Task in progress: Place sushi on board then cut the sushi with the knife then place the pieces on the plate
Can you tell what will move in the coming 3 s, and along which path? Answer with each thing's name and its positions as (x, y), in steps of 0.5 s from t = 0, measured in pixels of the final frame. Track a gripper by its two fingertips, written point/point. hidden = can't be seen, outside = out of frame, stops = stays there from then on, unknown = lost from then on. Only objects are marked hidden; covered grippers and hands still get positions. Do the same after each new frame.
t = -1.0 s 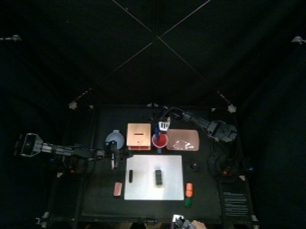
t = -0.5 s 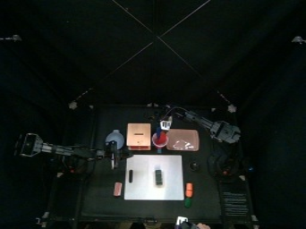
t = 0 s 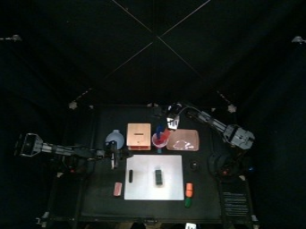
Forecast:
red plastic knife: (166, 133) (169, 131) (170, 137) (168, 149) (166, 158) (164, 160) (162, 162)
robot's left gripper: (132, 155)/(132, 155) (130, 154)/(130, 154) (130, 153)/(130, 153) (130, 152)/(130, 152) (135, 153)/(135, 161) (143, 155)/(144, 166) (150, 159)/(149, 169)
robot's right gripper: (167, 128)/(167, 127) (172, 128)/(172, 127) (177, 137)/(177, 136) (177, 151)/(177, 150) (173, 160)/(173, 158) (169, 161)/(169, 160) (169, 163)/(169, 162)

